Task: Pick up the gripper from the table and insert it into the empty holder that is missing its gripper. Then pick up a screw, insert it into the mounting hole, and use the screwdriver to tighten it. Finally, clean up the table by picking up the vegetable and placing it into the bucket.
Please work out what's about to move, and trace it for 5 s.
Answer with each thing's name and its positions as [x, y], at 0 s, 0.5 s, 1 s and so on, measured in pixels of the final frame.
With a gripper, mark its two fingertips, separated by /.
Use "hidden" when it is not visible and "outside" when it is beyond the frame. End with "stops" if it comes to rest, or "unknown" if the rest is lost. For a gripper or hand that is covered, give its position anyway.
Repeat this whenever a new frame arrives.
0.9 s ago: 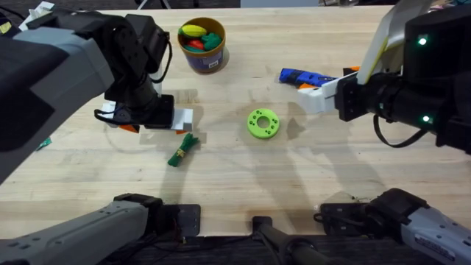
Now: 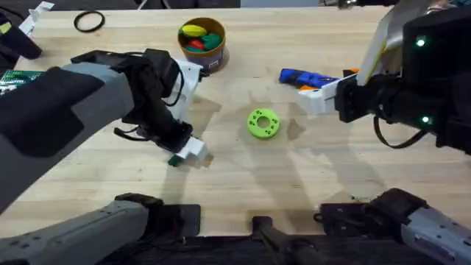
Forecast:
green toy vegetable bundle: [183, 149] [183, 149] [188, 90] hidden [205, 26] [206, 31] stops
left gripper: [165, 141]/[197, 157] [174, 146]/[189, 154] [182, 88]/[191, 93] [184, 9]/[194, 12] [200, 28]/[210, 31] [172, 47]/[204, 58] [154, 61]/[199, 76] [150, 66]/[197, 79] [149, 67]/[195, 80] [146, 69]/[192, 80] [140, 70]/[186, 79]
right gripper: [301, 85]/[344, 69] [301, 86]/[344, 70] [301, 85]/[344, 69] [301, 85]/[344, 68] [301, 85]/[344, 68] [309, 77]/[353, 62] [313, 75]/[358, 61] [314, 77]/[359, 65] [317, 78]/[362, 67] [323, 79]/[366, 69] [332, 81]/[373, 74]

